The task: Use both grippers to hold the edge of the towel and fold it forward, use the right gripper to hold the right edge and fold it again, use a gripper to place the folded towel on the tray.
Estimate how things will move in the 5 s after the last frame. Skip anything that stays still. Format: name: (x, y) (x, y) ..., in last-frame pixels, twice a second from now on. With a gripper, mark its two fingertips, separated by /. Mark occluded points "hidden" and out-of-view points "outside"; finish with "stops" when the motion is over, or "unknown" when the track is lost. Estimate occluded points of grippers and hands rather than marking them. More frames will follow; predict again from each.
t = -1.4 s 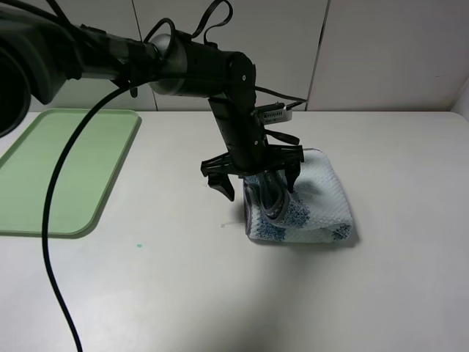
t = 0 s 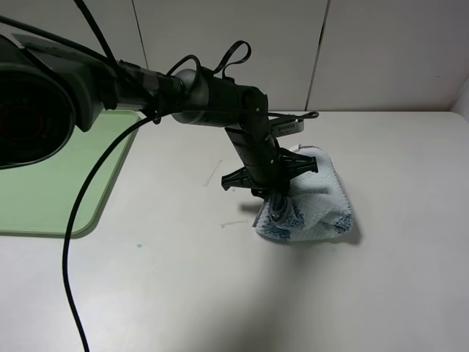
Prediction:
blue and white towel: (303, 197) (299, 198) (273, 196) (237, 184) (202, 169) (163, 159) (122, 148) (83, 141) (65, 137) (63, 145) (60, 149)
black robot gripper: (270, 203)/(282, 199) (265, 203)/(279, 199) (242, 190)/(257, 187) (210, 168)/(226, 167) (180, 148)/(197, 148) (139, 141)/(158, 142) (96, 133)/(117, 134) (55, 128)/(78, 129) (36, 127)/(59, 128) (24, 135)/(75, 129) (5, 124)/(64, 116)

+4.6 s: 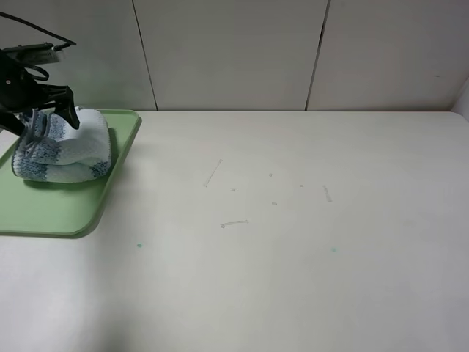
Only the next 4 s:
black robot gripper: (22, 136)/(77, 129) (3, 122)/(63, 114) outside outside outside outside outside outside outside

